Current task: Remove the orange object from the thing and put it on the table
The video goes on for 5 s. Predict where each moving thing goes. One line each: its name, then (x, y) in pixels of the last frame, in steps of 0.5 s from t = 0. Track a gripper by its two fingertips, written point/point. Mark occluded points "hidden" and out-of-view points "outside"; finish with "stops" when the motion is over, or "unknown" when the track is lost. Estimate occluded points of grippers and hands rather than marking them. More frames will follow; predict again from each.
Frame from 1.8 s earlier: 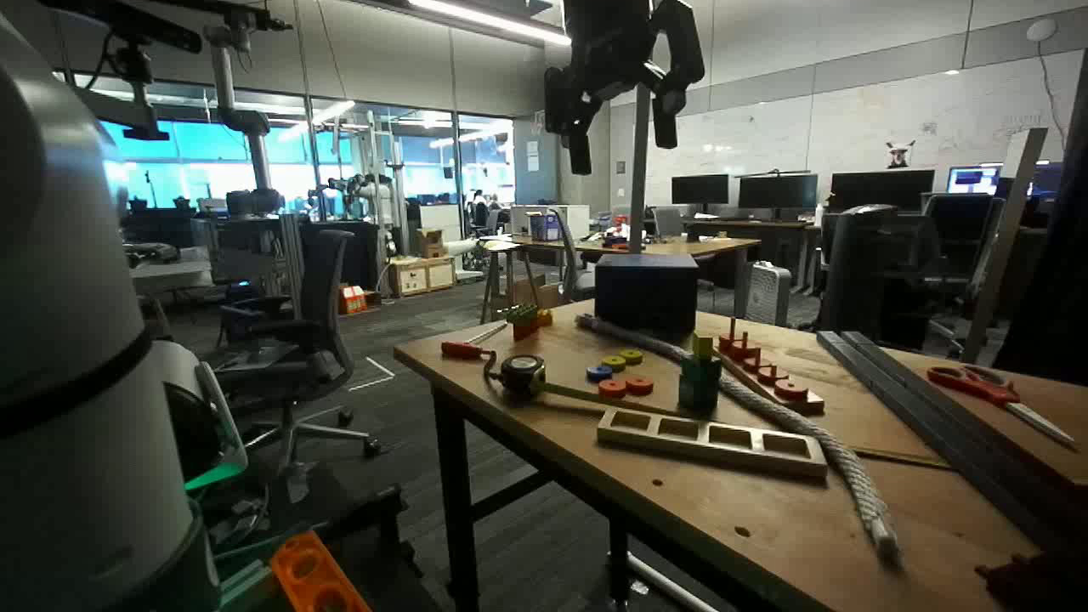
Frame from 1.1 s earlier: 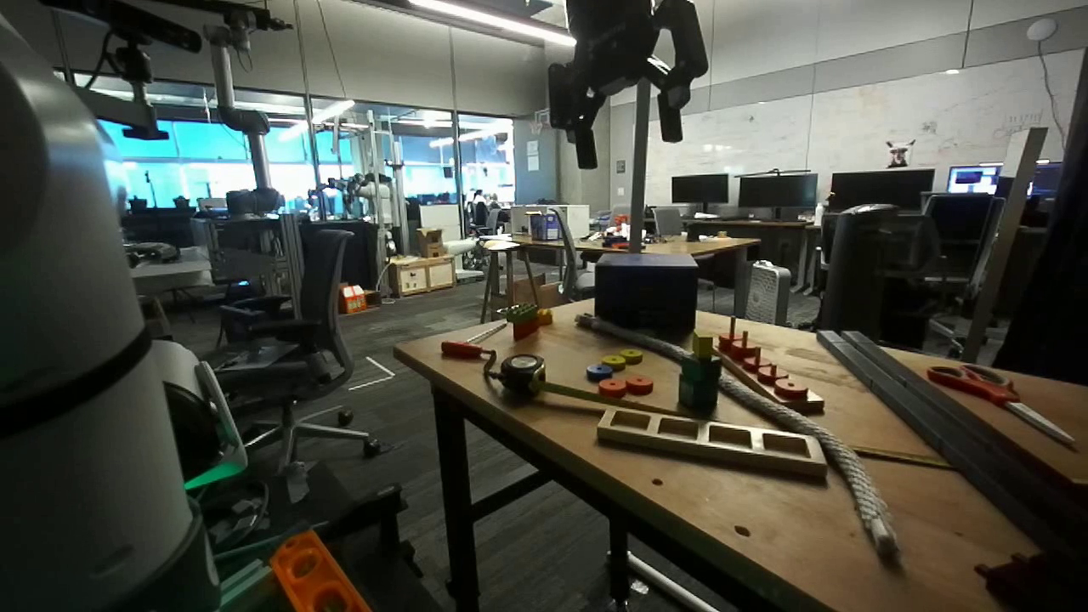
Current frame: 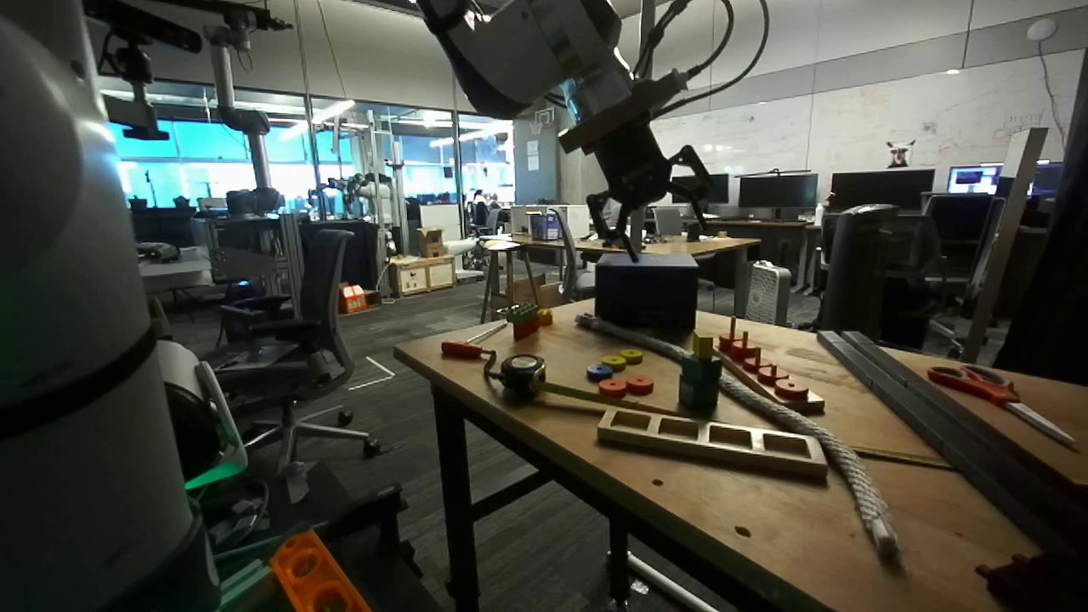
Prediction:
gripper: (704, 232)/(640, 261) (742, 269)/(683, 292) (762, 289)/(704, 302) (782, 316)/(722, 317) (776, 327)/(717, 321) (773, 343)/(716, 335) (772, 342)/(716, 336) (773, 345)/(717, 339) (776, 347)/(719, 342) (778, 348)/(721, 343) (765, 353)/(733, 350)

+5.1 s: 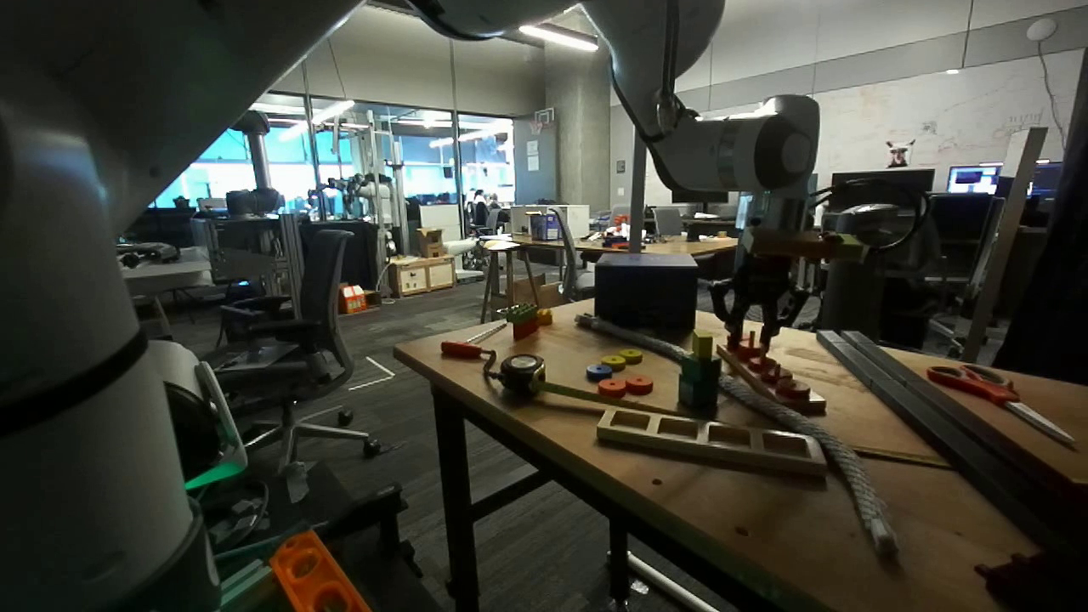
orange ring: (750, 350) (748, 347) (724, 337) (697, 326) (673, 324) (658, 344) (647, 361) (643, 367) stops
gripper: (763, 353)/(735, 350) (761, 349)/(735, 347) (758, 332)/(732, 331) (724, 319)/(698, 318) (685, 328)/(659, 325) (670, 352)/(643, 349) (658, 366)/(632, 363) (655, 373)/(627, 369) (667, 369)/(609, 360) (658, 293)/(601, 289) (645, 179)/(590, 187)

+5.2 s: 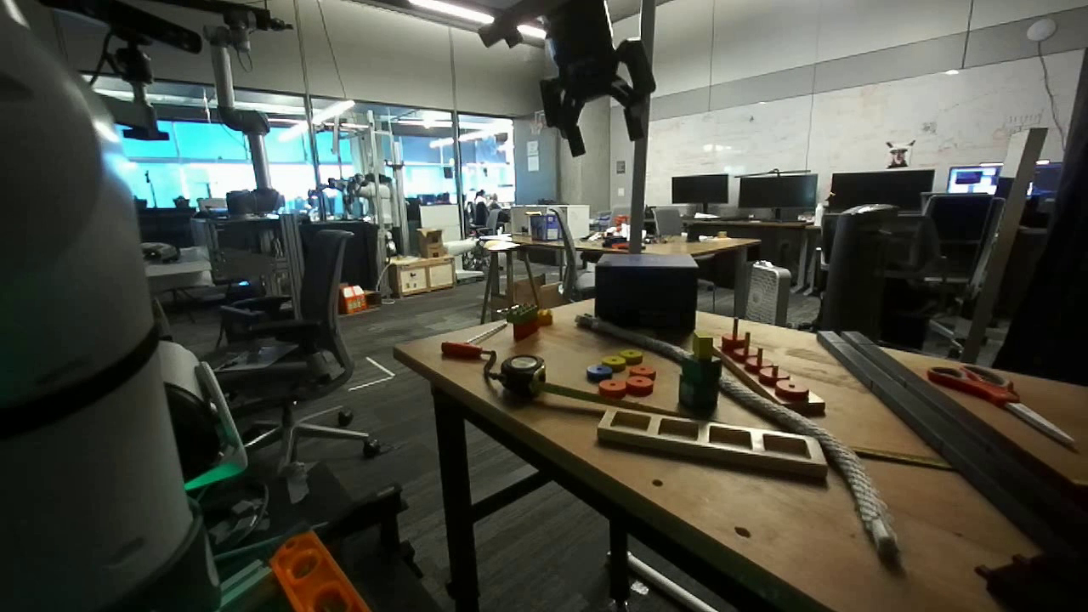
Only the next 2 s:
gripper: (638, 139)/(584, 154) (586, 62)/(540, 101) (539, 100)/(483, 120) (535, 110)/(477, 127) (535, 110)/(477, 127)

